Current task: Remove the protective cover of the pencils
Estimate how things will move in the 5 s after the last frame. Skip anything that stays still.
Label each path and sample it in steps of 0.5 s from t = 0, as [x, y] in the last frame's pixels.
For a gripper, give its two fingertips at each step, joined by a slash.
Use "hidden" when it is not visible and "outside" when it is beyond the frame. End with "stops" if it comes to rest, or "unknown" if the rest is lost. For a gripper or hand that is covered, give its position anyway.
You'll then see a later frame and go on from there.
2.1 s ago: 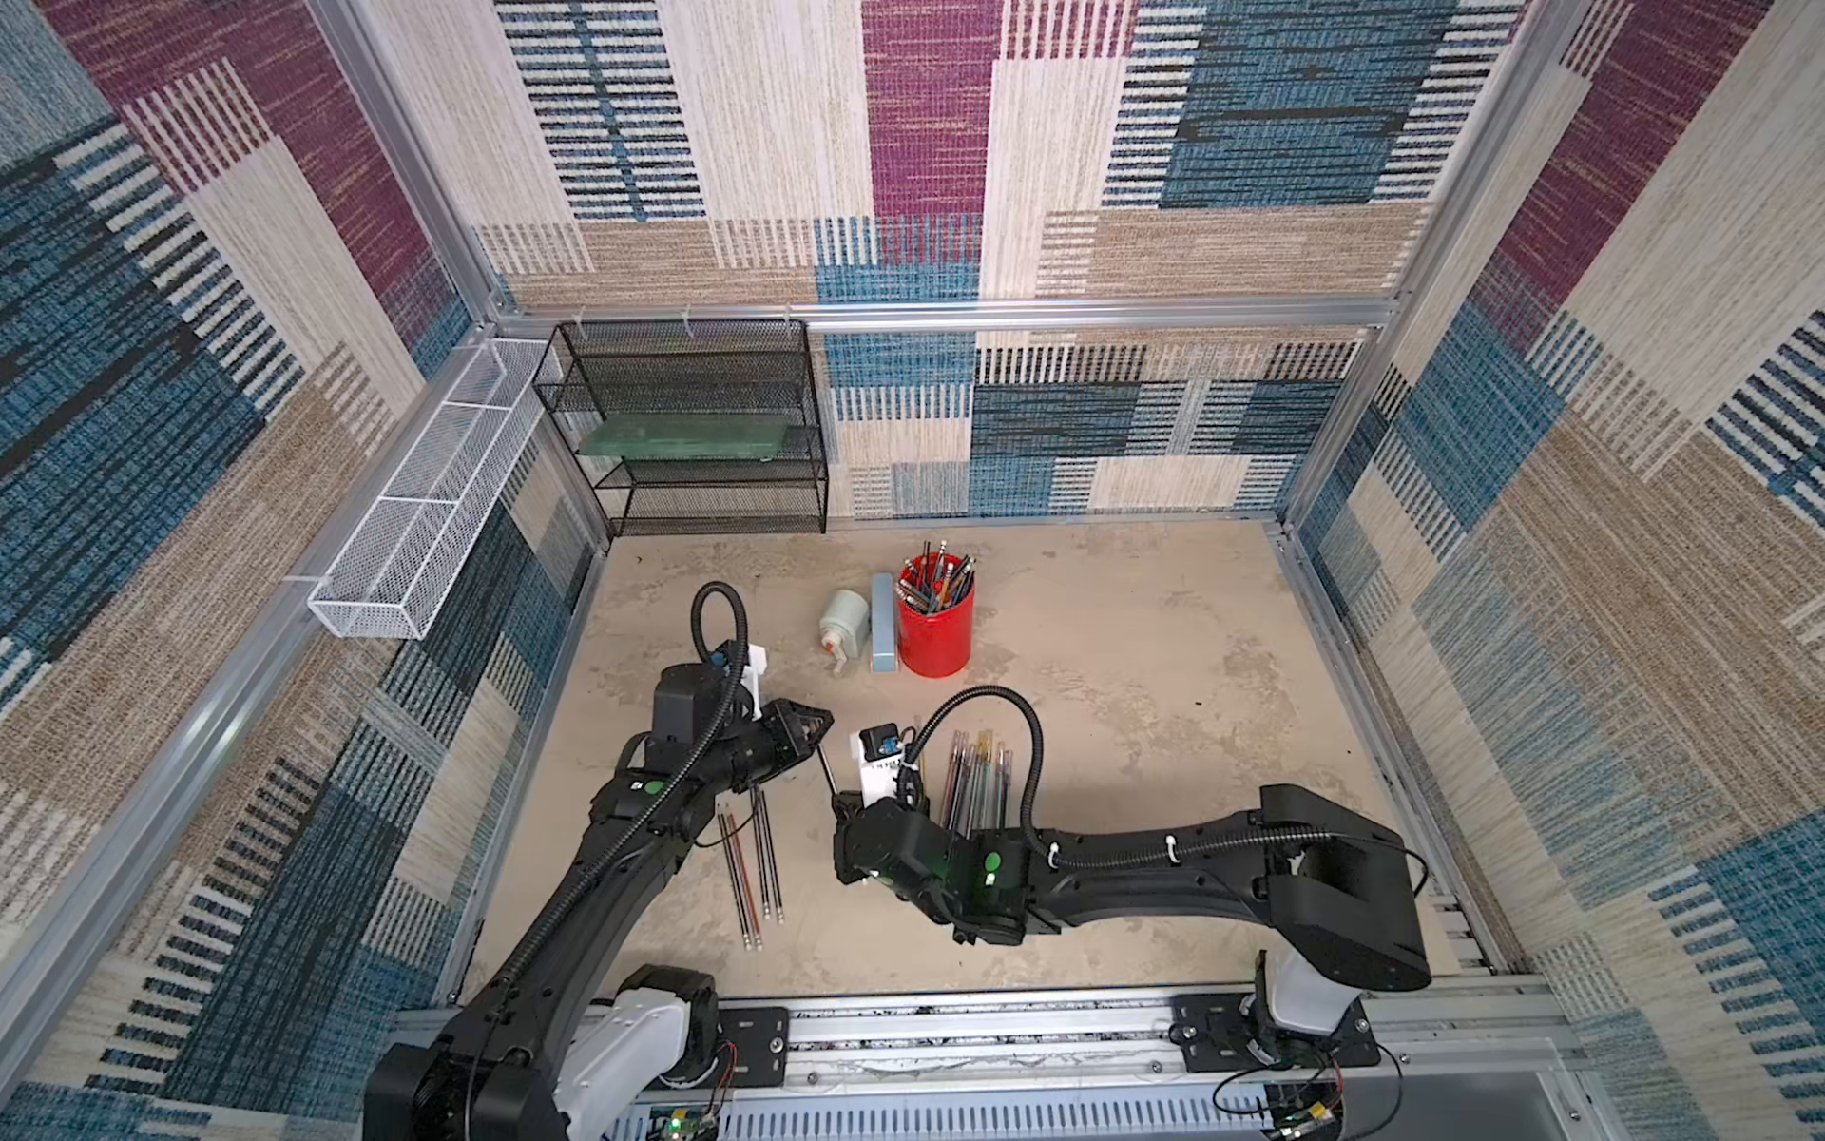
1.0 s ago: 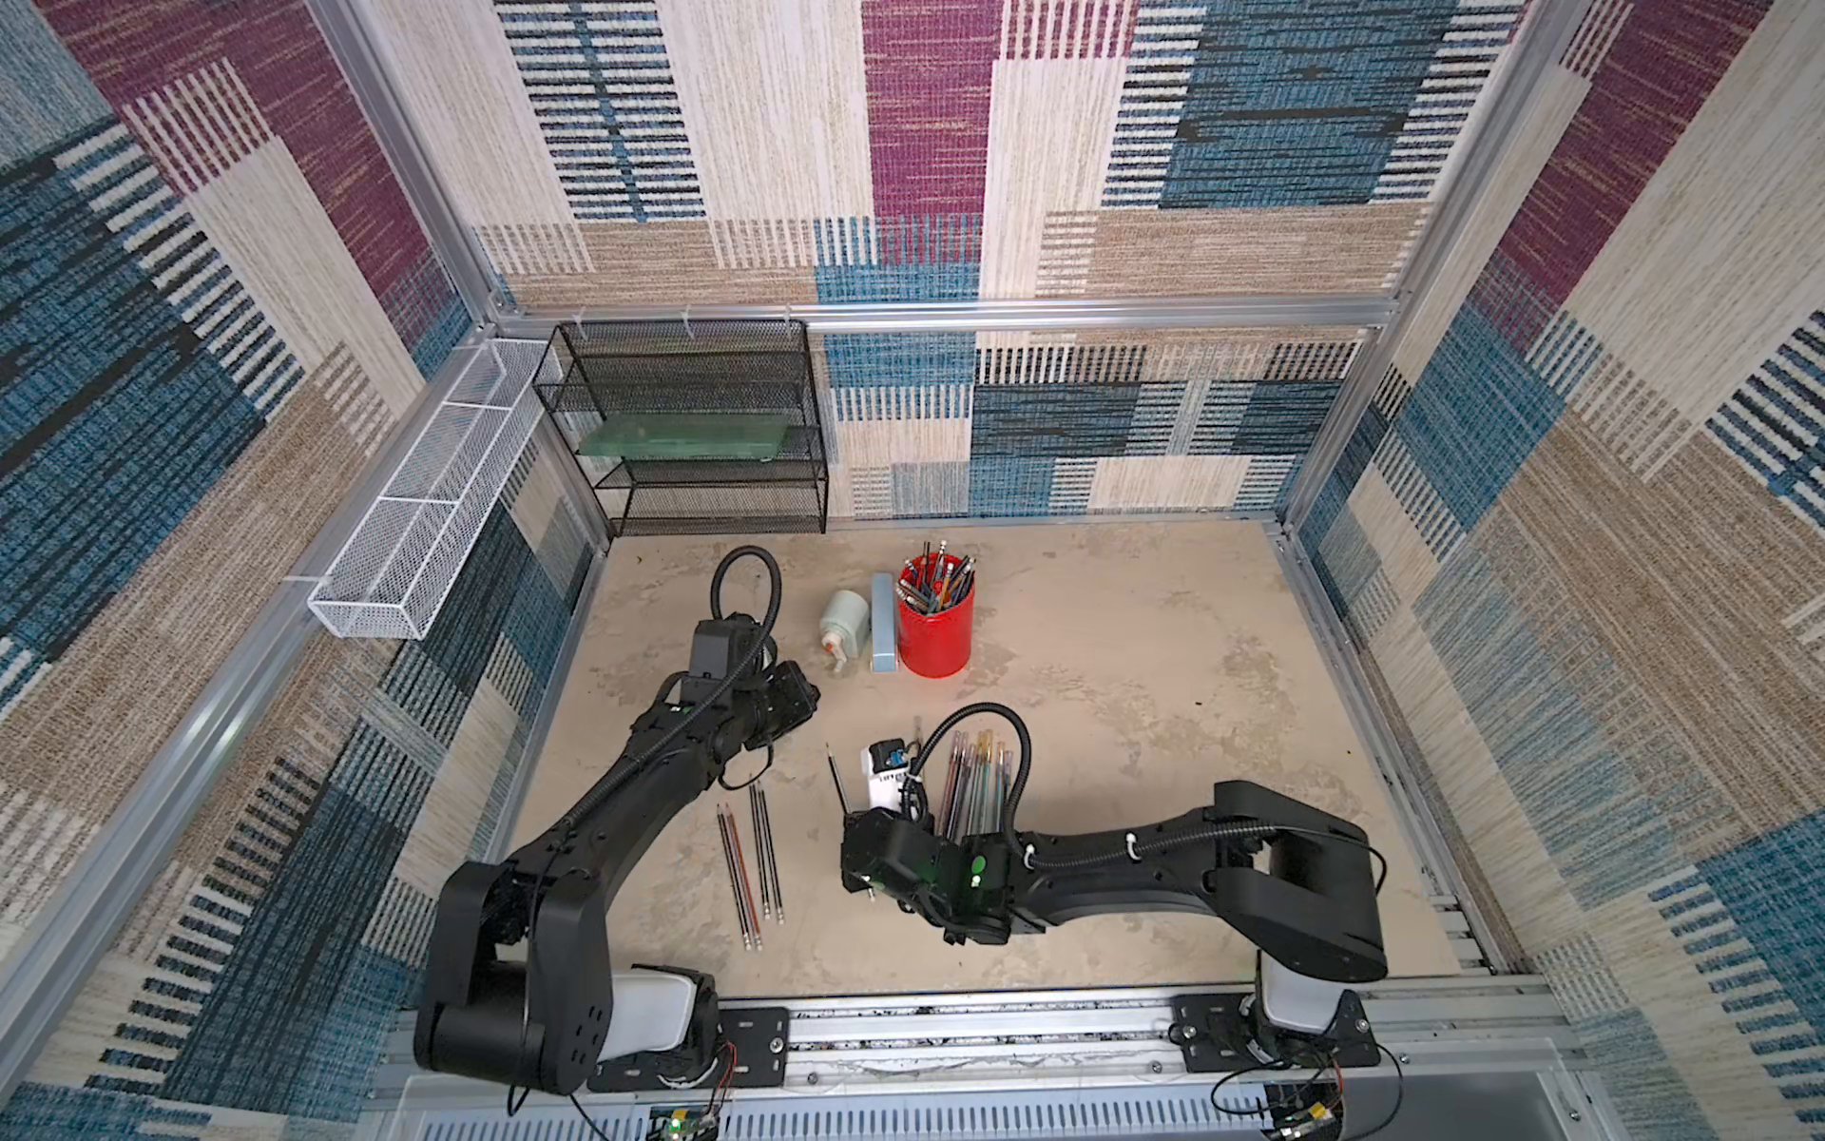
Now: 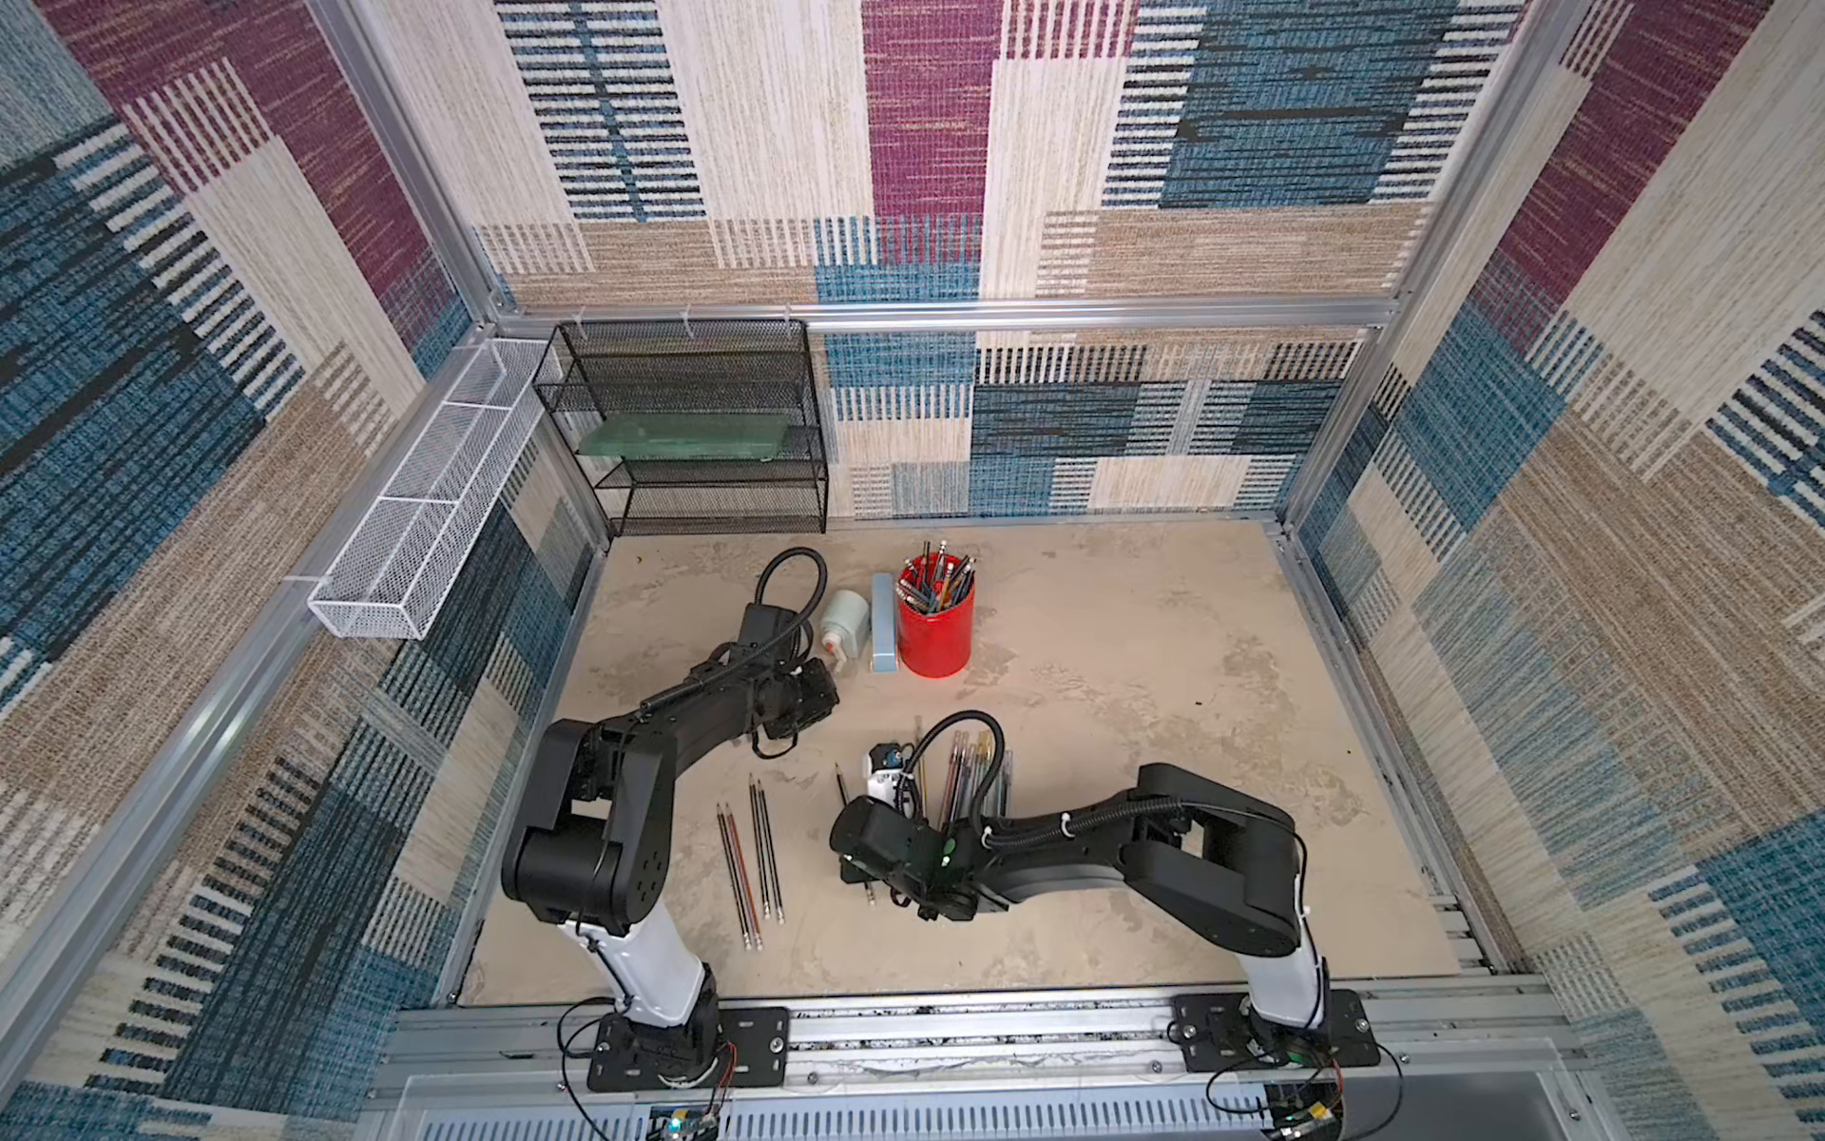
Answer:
black pencil: [853, 833] [856, 833] [850, 833] [845, 833] [844, 835] [846, 836] [838, 838] [826, 844] stops
robot's left gripper: [828, 704]/[833, 702] [830, 707]/[834, 705] [814, 714]/[819, 712] [815, 710]/[819, 708] [810, 714]/[816, 712] [803, 717]/[816, 712] [804, 710]/[817, 704] [789, 713]/[804, 707] [768, 720]/[787, 712] [758, 745]/[785, 732] [727, 763]/[768, 735]
robot's right gripper: [853, 828]/[857, 828] [851, 827]/[862, 826] [840, 824]/[849, 824] [837, 822]/[845, 822] [837, 819]/[852, 818] [829, 813]/[849, 811] [834, 842]/[854, 838] [826, 840]/[832, 839] [815, 844]/[820, 843] [798, 844]/[826, 841] [828, 832]/[896, 819]

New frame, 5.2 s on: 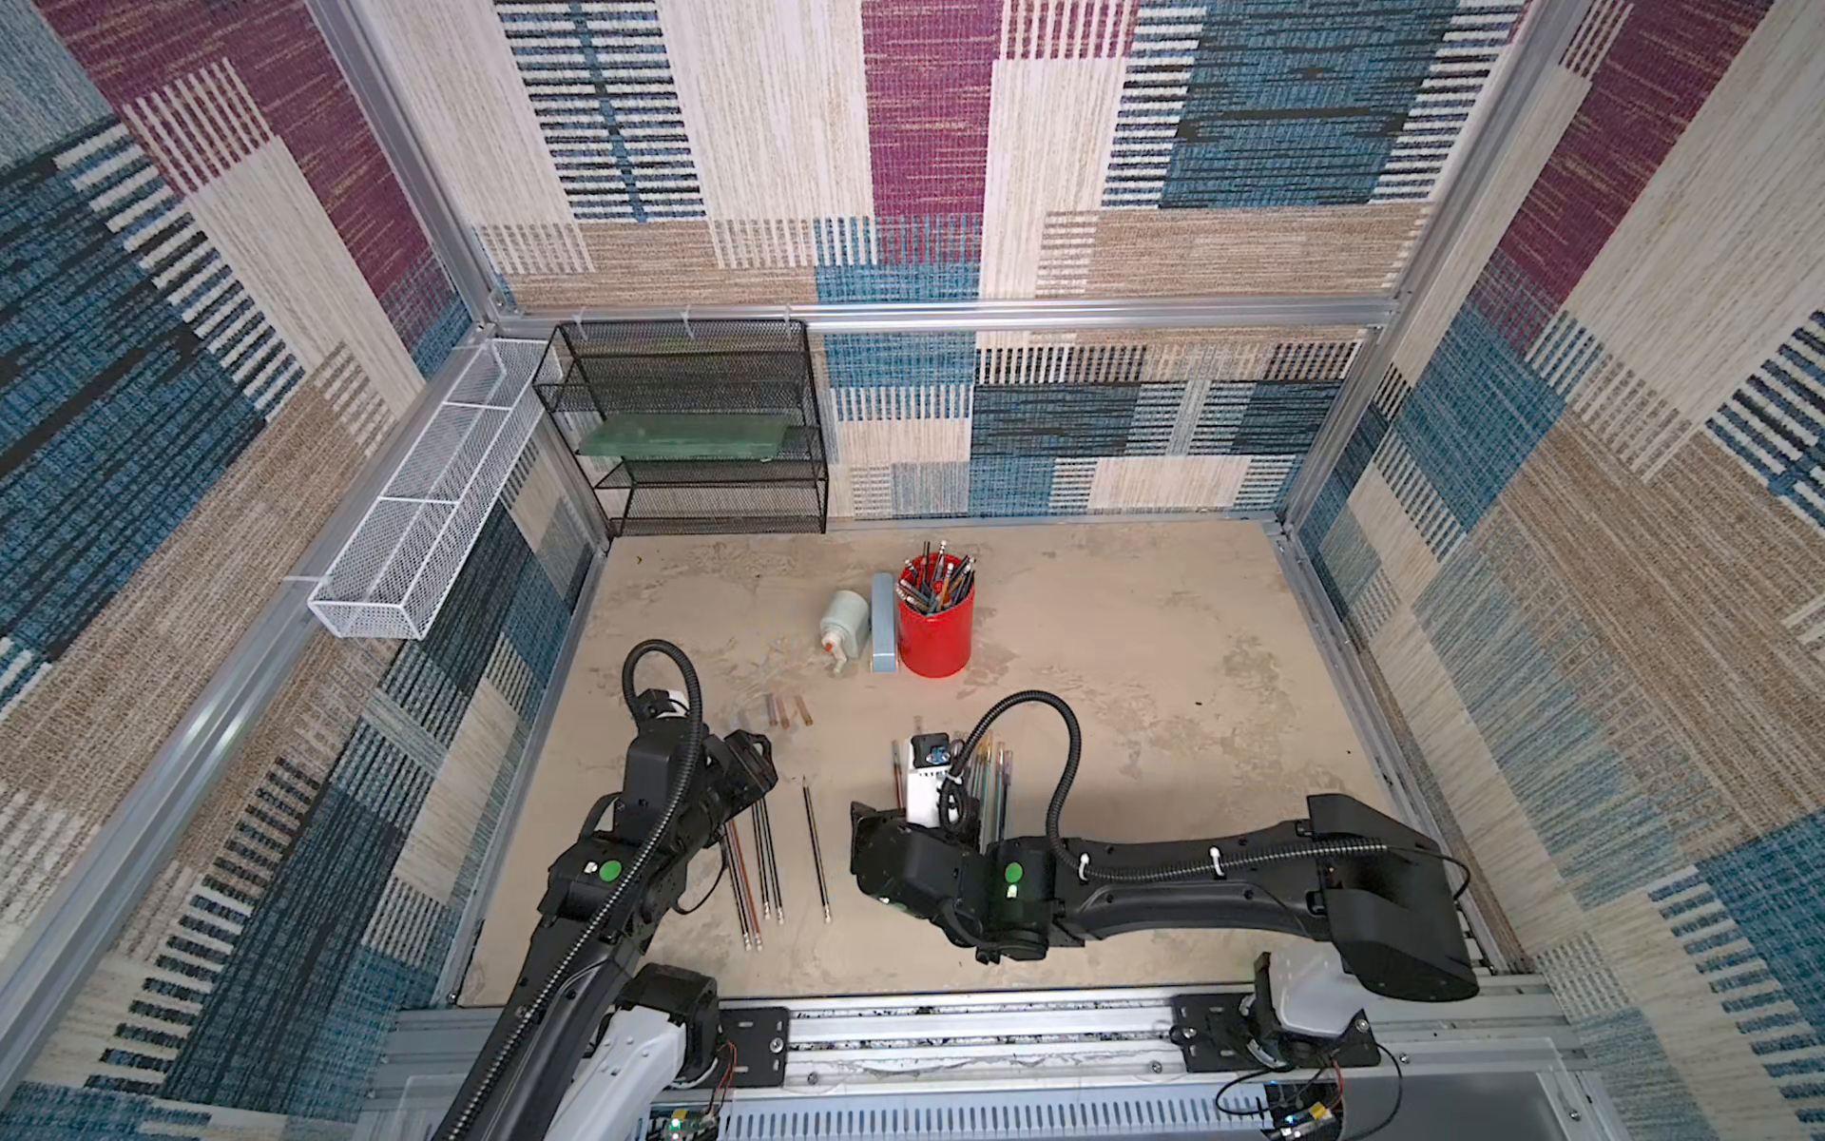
translucent bluish pencil cap: [895, 753] [895, 753] hidden hidden hidden hidden hidden [858, 764] [850, 762] stops
robot's left gripper: [728, 767]/[766, 741] [723, 788]/[781, 750] [732, 783]/[778, 752] [734, 781]/[778, 752] [739, 781]/[781, 754] [744, 781]/[785, 755] [750, 779]/[789, 754] [770, 769]/[807, 746] [810, 761]/[845, 739] [825, 760]/[852, 742] [833, 751]/[848, 742]
robot's right gripper: [855, 808]/[927, 797] [870, 796]/[919, 786] [874, 812]/[910, 804] [882, 812]/[911, 806] [886, 804]/[907, 801] [890, 801]/[902, 798] [888, 799]/[893, 799] [873, 811]/[878, 810] [862, 806]/[867, 805] [856, 797]/[860, 796] [847, 797]/[851, 796]

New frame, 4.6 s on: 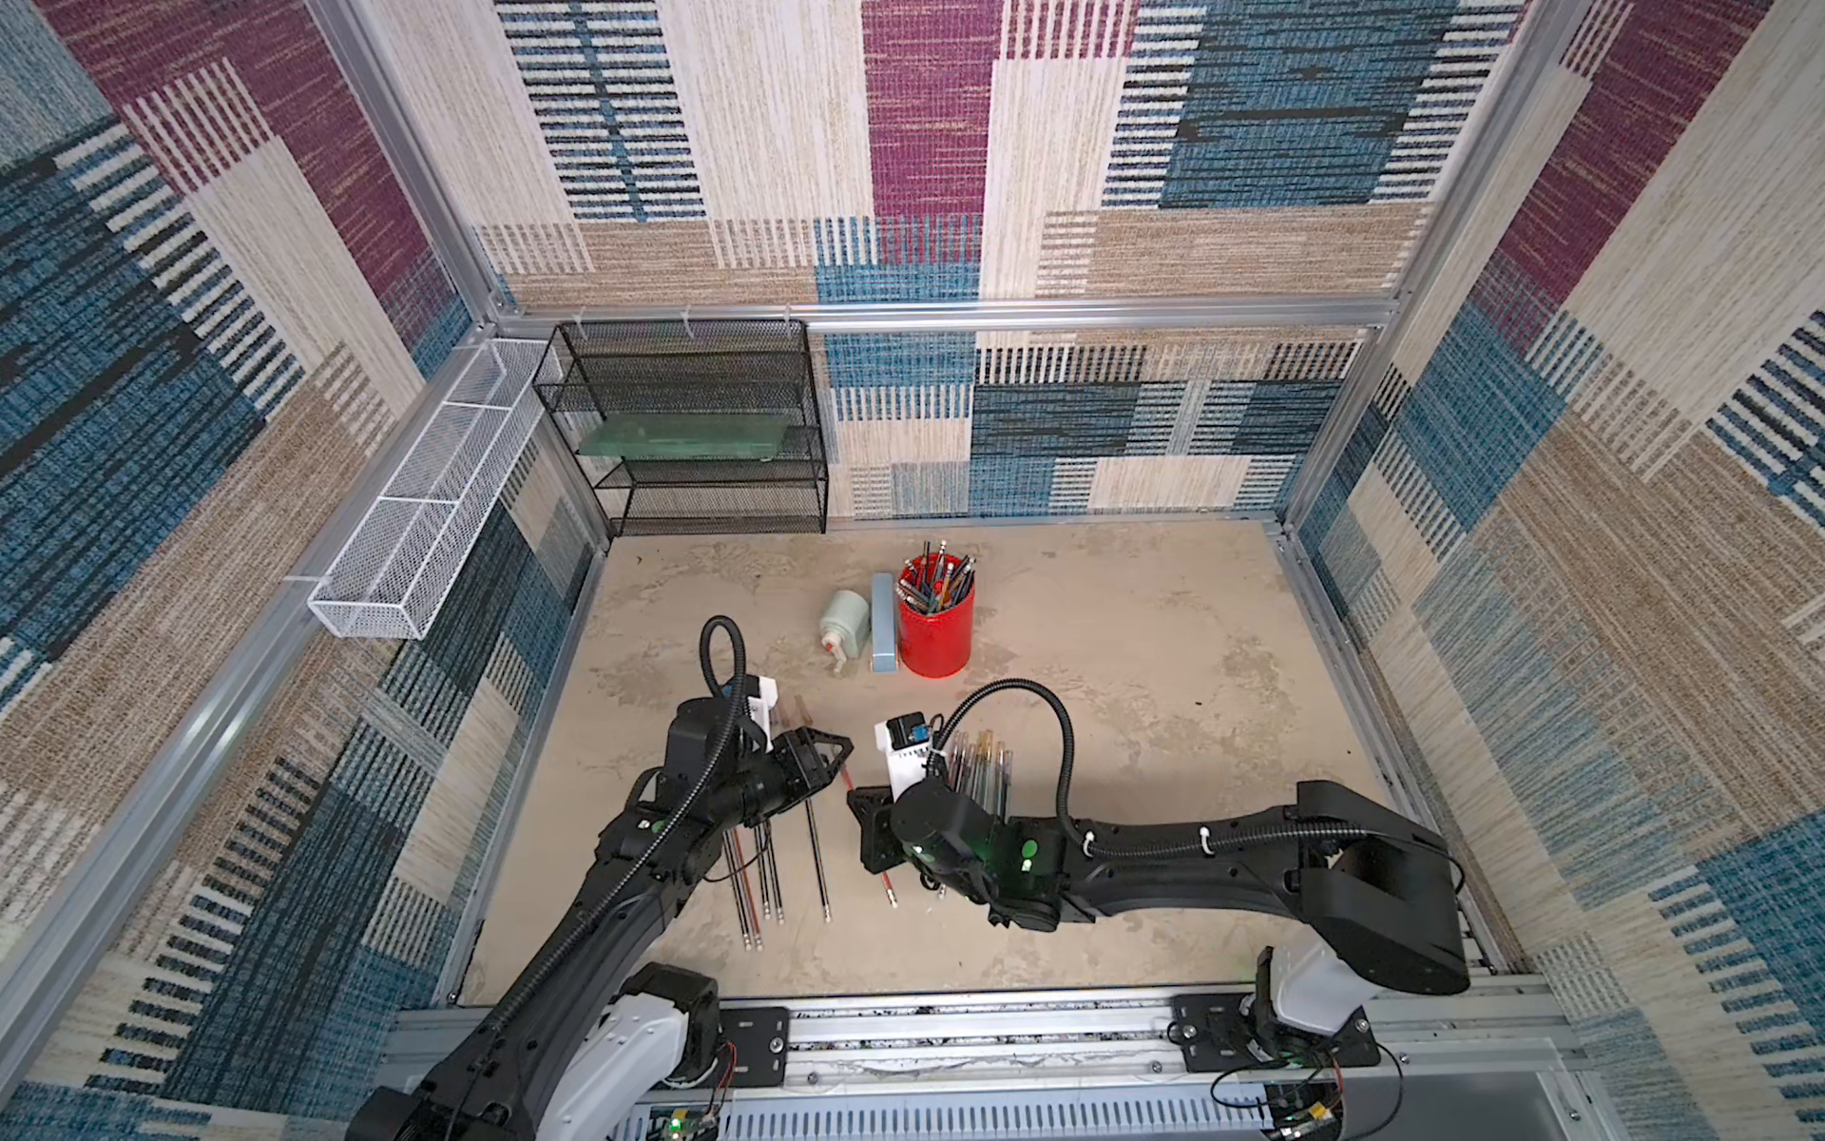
red pencil: [870, 833] [867, 836] [864, 833] [864, 833] [875, 847] [881, 839] [867, 845] [849, 854] [838, 859] stops
robot's left gripper: [828, 759]/[850, 744] [831, 751]/[846, 742] [832, 745]/[839, 741] [831, 737]/[835, 735] [822, 723]/[826, 721] [820, 694]/[825, 691] [819, 697]/[823, 695] stops
robot's right gripper: [851, 795]/[856, 793] [848, 799]/[852, 797] [847, 799]/[852, 797] [847, 796]/[852, 795] [859, 812]/[864, 810] [870, 804]/[875, 803] [853, 820]/[857, 819] [839, 830]/[843, 830] [823, 834]/[829, 833] [821, 830]/[838, 827] [871, 801]/[892, 800]

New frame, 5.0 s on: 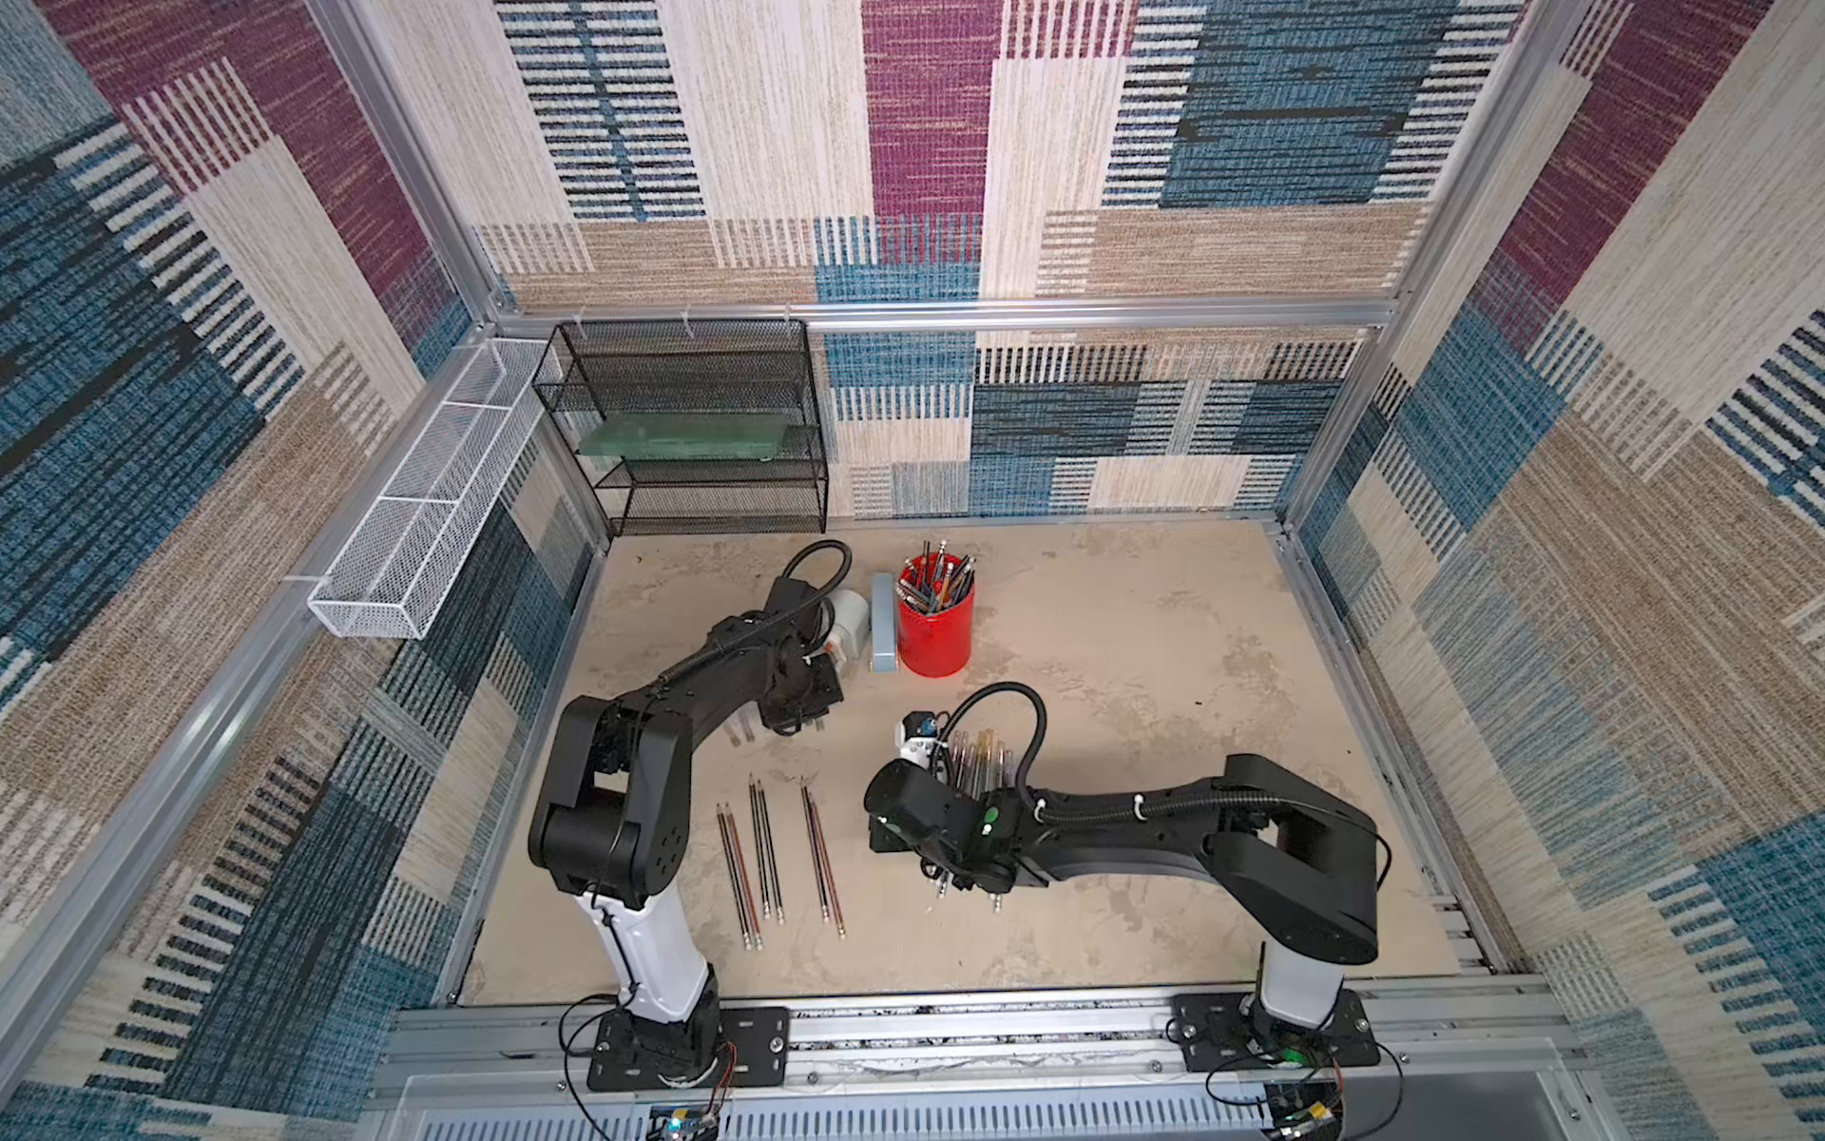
translucent yellowish pencil cap: hidden [921, 742] [921, 742] [921, 742] [921, 742] hidden hidden hidden hidden [893, 739] [884, 745]
robot's left gripper: [817, 710]/[821, 709] [816, 713]/[820, 712] [815, 713]/[819, 711] [811, 714]/[821, 710] [807, 708]/[817, 705] [790, 705]/[807, 698] [724, 772]/[777, 744] [735, 775]/[789, 747] [748, 773]/[800, 747] [774, 770]/[818, 748] [815, 767]/[848, 746]
robot's right gripper: [871, 801]/[892, 800] [910, 789]/[932, 790] [913, 785]/[936, 786] [914, 788]/[938, 789] [912, 789]/[935, 790] [910, 782]/[933, 783] [915, 780]/[933, 780] [918, 778]/[932, 777] [919, 776]/[924, 775] [899, 781]/[904, 780] [895, 790]/[899, 789]

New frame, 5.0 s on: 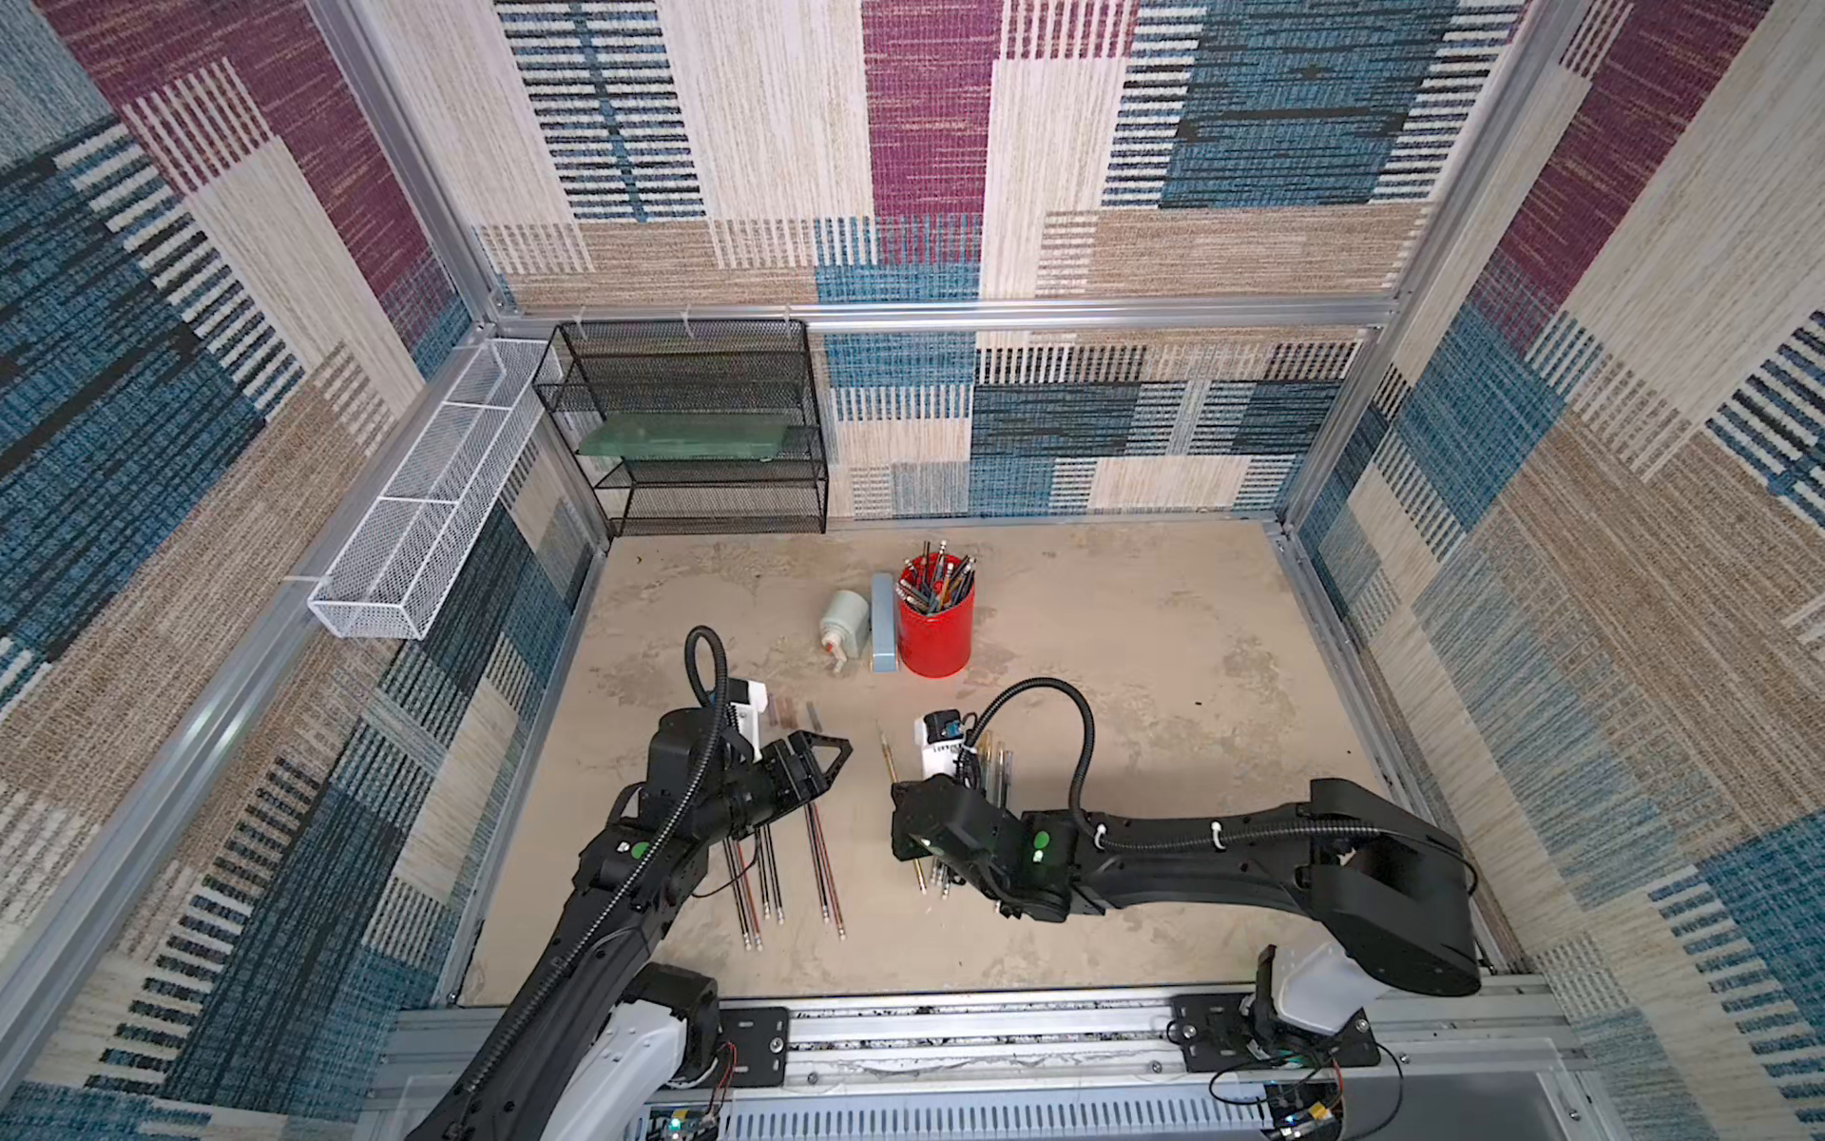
yellow pencil: [904, 816] [887, 828] [881, 832] [878, 833] [876, 831] [881, 831] [888, 836] [884, 844] [881, 851] stops
translucent yellowish pencil cap: [884, 745] [863, 752] [855, 753] [851, 751] [845, 742] [839, 727] [835, 713] hidden hidden hidden hidden
robot's left gripper: [815, 767]/[848, 746] [835, 759]/[859, 744] [850, 745]/[859, 738] [852, 745]/[861, 739] [850, 740]/[854, 737] [838, 718]/[842, 715] stops
robot's right gripper: [895, 790]/[899, 789] [874, 797]/[878, 795] [867, 803]/[871, 802] [861, 796]/[865, 794] [858, 795]/[863, 794] [869, 803]/[873, 801] [888, 796]/[892, 795] [896, 799]/[900, 799] [873, 831]/[877, 831] stops

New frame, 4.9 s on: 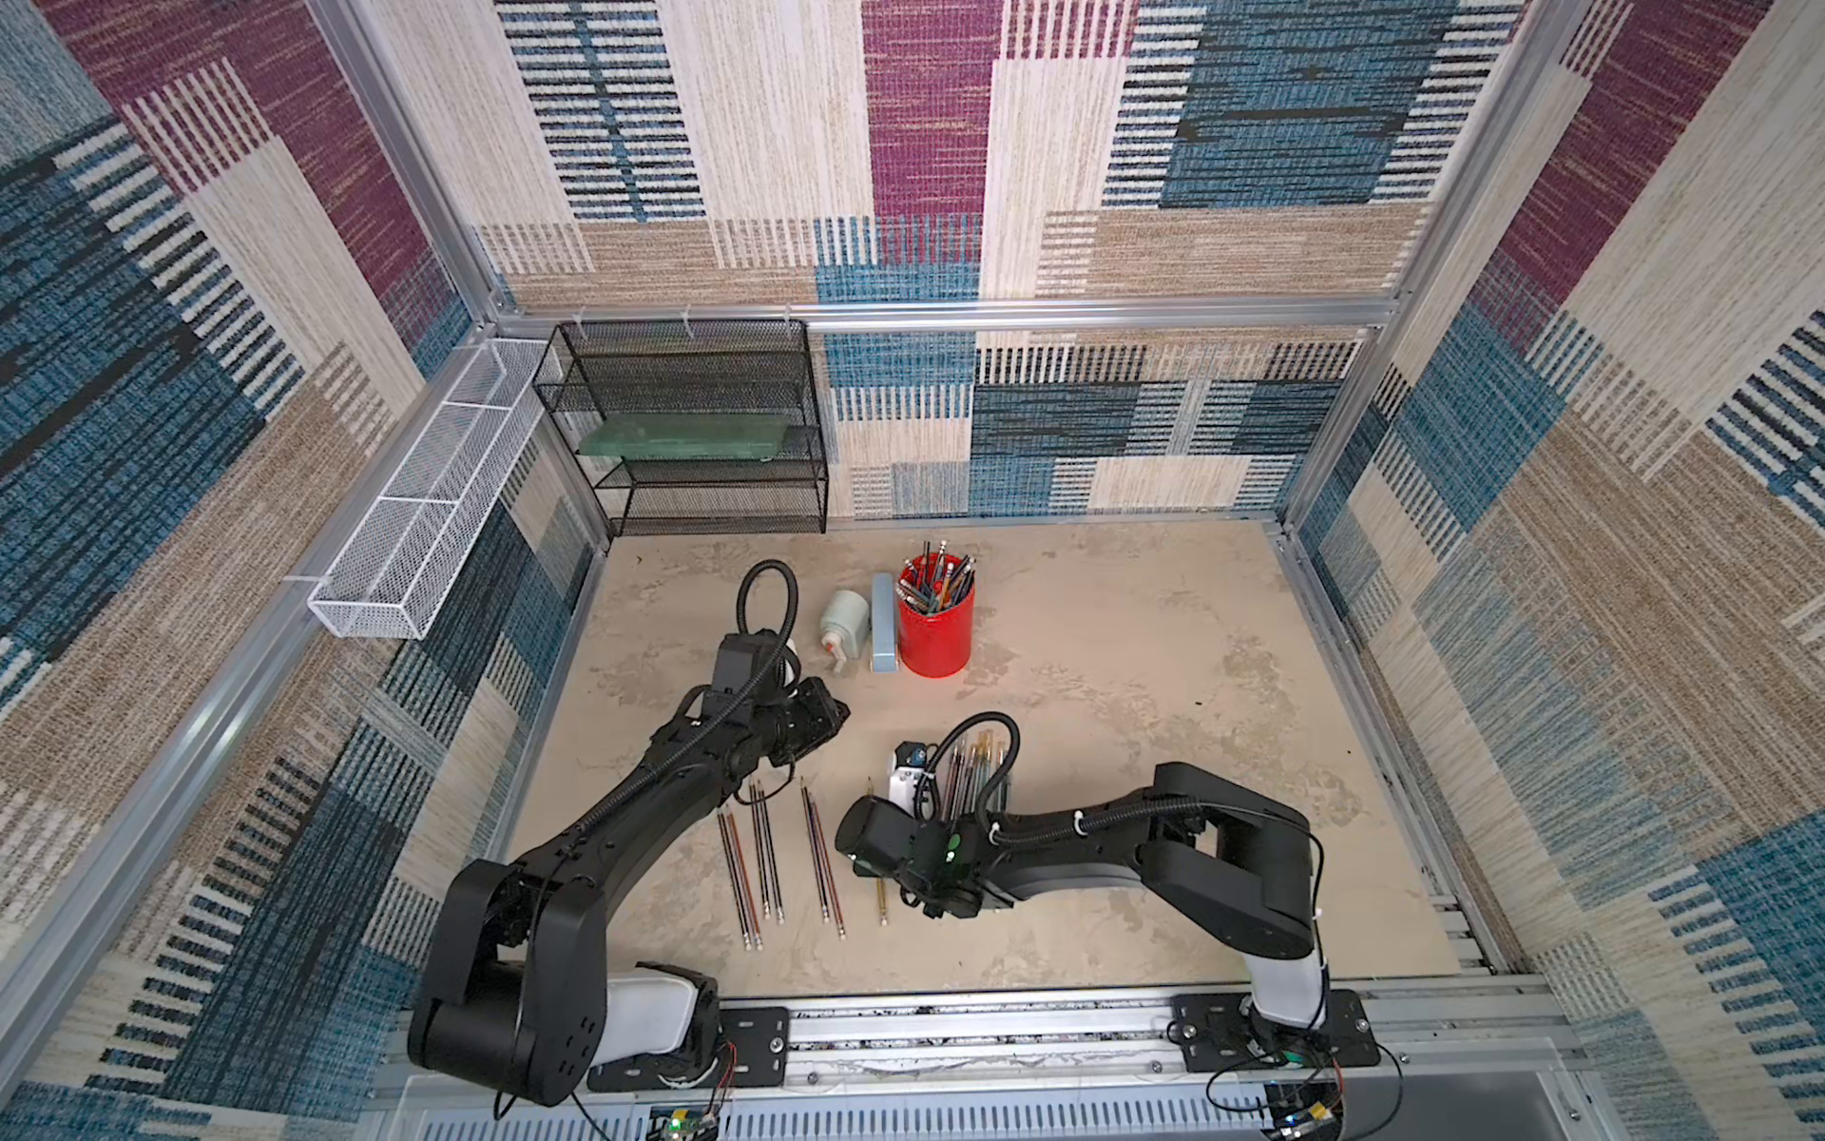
robot's left gripper: [843, 714]/[848, 711] [843, 714]/[848, 711] [840, 714]/[845, 710] [844, 728]/[849, 726] [850, 730]/[855, 728] [849, 726]/[854, 724] [845, 731]/[851, 728] [842, 734]/[853, 730] [843, 728]/[855, 723] [836, 711]/[851, 706] [775, 715]/[807, 703]
robot's right gripper: [873, 829]/[877, 829] [860, 830]/[864, 830] [850, 829]/[866, 829] [846, 815]/[871, 814] [917, 796]/[942, 797] [930, 791]/[955, 793] stops

